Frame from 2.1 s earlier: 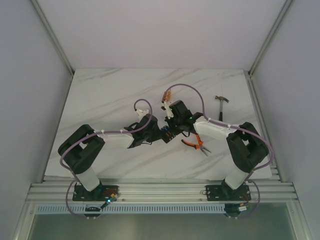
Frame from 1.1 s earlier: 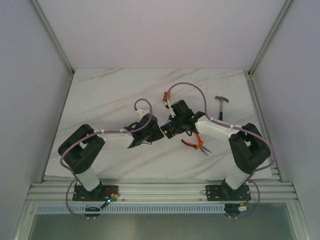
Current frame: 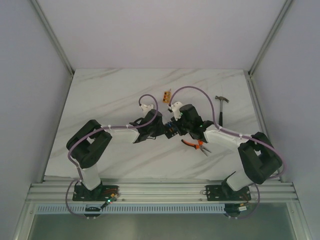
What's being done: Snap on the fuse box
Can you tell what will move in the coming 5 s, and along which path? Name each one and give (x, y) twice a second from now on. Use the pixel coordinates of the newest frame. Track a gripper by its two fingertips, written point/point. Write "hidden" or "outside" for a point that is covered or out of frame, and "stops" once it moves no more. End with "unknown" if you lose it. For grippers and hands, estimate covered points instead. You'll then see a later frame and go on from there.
left gripper: (167, 133)/(165, 127) (167, 133)/(165, 127) (167, 133)/(165, 127) (167, 133)/(164, 127) (166, 133)/(163, 127) (162, 136)/(158, 127) (161, 135)/(151, 121) (160, 134)/(149, 119) (160, 132)/(148, 118) stops

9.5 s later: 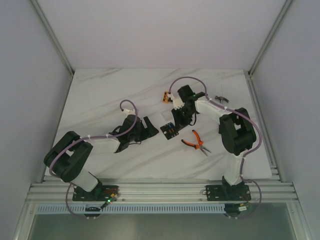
left gripper: (158, 131)/(146, 117) (159, 131)/(146, 117) (159, 131)/(146, 117) (159, 131)/(146, 117) (160, 132)/(147, 117) (160, 132)/(148, 118) (162, 133)/(150, 118) (164, 134)/(152, 118) stops

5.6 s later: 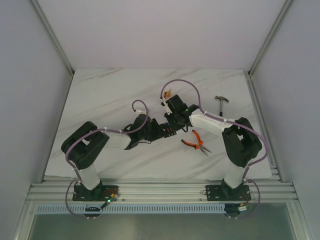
black fuse box base: (168, 130) (168, 130) (168, 130) (168, 130) (168, 130) (168, 130) (167, 130) (164, 133) (162, 137) stops
left gripper: (165, 134)/(154, 119) (164, 133)/(154, 118) (164, 132)/(154, 117) (164, 131)/(155, 116) (164, 131)/(155, 116) (164, 132)/(155, 117) (165, 135)/(155, 120) (157, 137)/(145, 123) (147, 134)/(134, 120) (141, 132)/(128, 119) (140, 133)/(128, 120)
right gripper: (170, 124)/(174, 130) (171, 122)/(175, 127) (171, 122)/(175, 128) (170, 122)/(175, 128) (168, 122)/(173, 128) (167, 124)/(172, 130) (165, 124)/(170, 130) (164, 127)/(170, 131) (163, 128)/(171, 125) (160, 120)/(169, 117) (160, 120)/(170, 117)

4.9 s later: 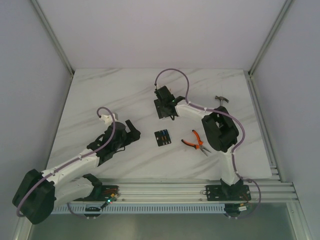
clear plastic fuse box cover: (166, 115) (164, 123) (163, 132) (164, 135) (164, 136) (164, 136) (165, 137) (165, 138) (165, 138) (164, 140) (164, 142)
left gripper: (140, 133)/(128, 120) (142, 134)/(129, 120) (144, 135)/(131, 121) (145, 136)/(133, 121) (148, 136)/(136, 121) (155, 130)/(145, 114) (162, 133)/(154, 115) (163, 133)/(156, 117) (163, 133)/(156, 119) (163, 135)/(156, 119) (143, 124)/(131, 110)
right gripper: (160, 119)/(170, 116) (158, 127)/(169, 124) (158, 136)/(169, 134) (158, 139)/(170, 137) (158, 140)/(170, 137) (166, 135)/(172, 134) (166, 134)/(172, 134) (166, 134)/(172, 134) (166, 135)/(171, 134) (170, 133)/(178, 132) (197, 124)/(207, 126)

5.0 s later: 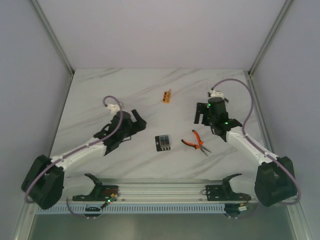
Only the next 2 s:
left gripper: (146, 124)/(134, 110) (110, 127)/(97, 113) (107, 128)/(99, 114) (110, 127)/(105, 113) (111, 126)/(107, 112)
right gripper: (195, 124)/(206, 125) (215, 127)/(221, 133) stops

